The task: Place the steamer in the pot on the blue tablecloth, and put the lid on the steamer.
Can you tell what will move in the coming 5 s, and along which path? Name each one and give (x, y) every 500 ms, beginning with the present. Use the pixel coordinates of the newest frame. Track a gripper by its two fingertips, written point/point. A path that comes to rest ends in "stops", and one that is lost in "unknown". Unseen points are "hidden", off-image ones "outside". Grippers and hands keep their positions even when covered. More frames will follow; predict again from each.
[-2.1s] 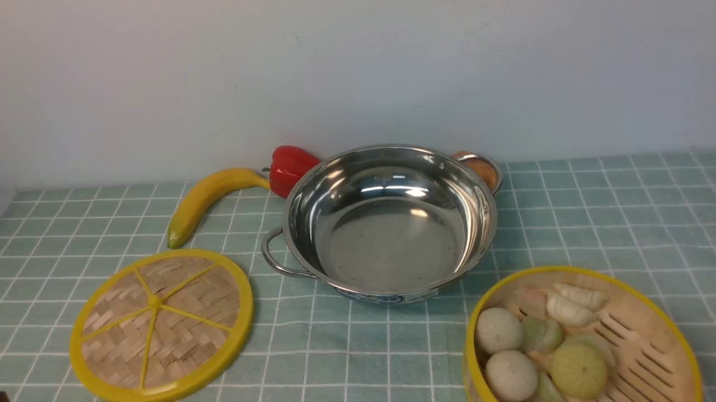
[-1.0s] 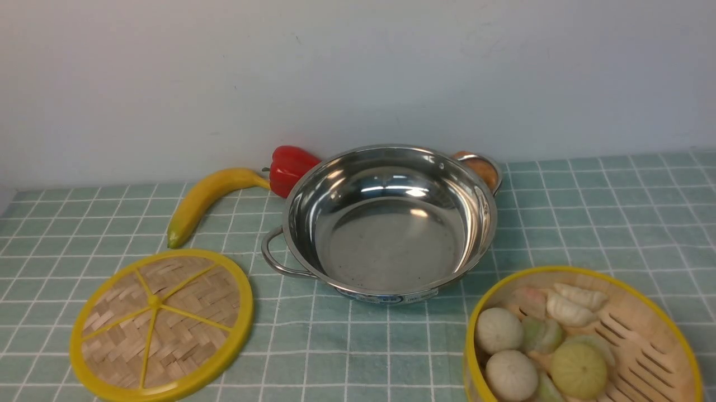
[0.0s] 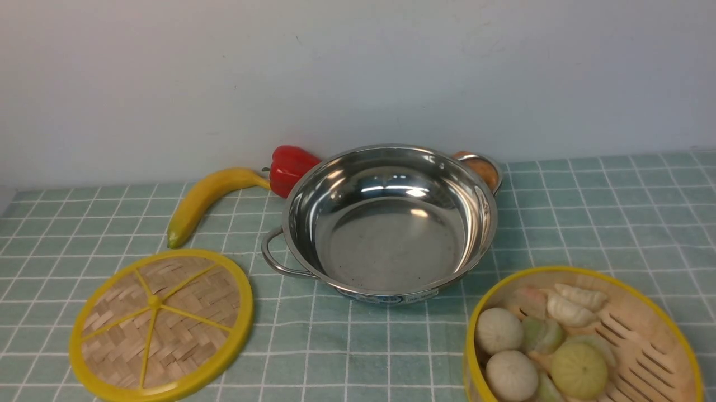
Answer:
yellow-rimmed bamboo steamer with buns: (582, 355) (582, 355) (582, 355) (582, 355) (582, 355) (592, 358) (568, 272) (451, 186) (386, 197) (389, 216) (388, 220)
robot's left gripper: outside outside outside/(7, 365) outside outside outside outside outside outside/(115, 400) stops
robot's right gripper: outside outside outside (709, 335)/outside (678, 358)/(704, 361) (694, 381)/(704, 382) (715, 250)/outside (509, 150)/(516, 149) (455, 175)/(462, 174) (461, 193)/(467, 193) (453, 201)/(463, 201)

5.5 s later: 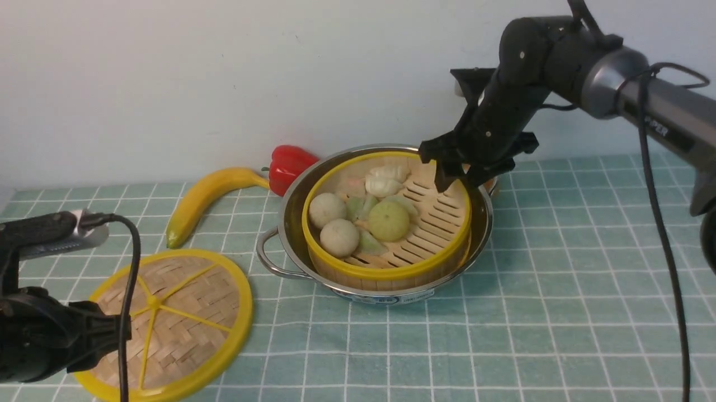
yellow-rimmed woven bamboo lid: (161, 324) (161, 324) (142, 302) (110, 265) (79, 228) (201, 199) (381, 183) (381, 197) (385, 209) stops
robot's left gripper: (97, 339)/(123, 335) (129, 268)/(152, 264) (142, 293)/(163, 290) (148, 302)/(167, 299) (76, 243)/(89, 244) (202, 114)/(214, 117) (389, 151)/(399, 155) (383, 165)/(393, 170) (387, 178)/(396, 183) stops
robot's right gripper: (439, 185)/(470, 183) outside outside outside outside outside outside stops

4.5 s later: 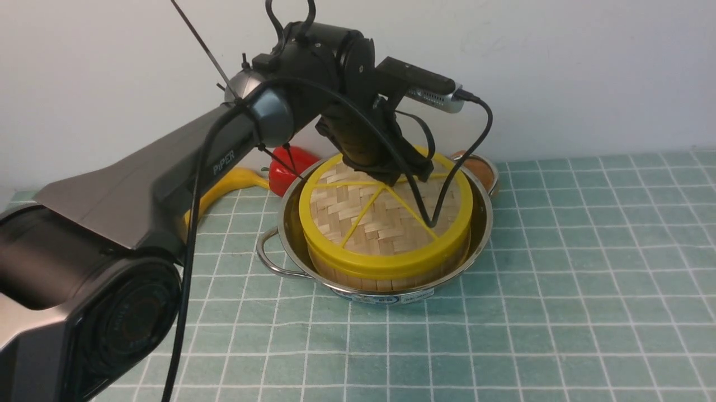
robot's left gripper: (387, 175)/(397, 180) (386, 179)/(396, 183) (374, 165)/(402, 179) outside outside (164, 158)/(164, 158) (156, 243)/(156, 243) (43, 256)/(46, 258) outside outside outside/(7, 393)

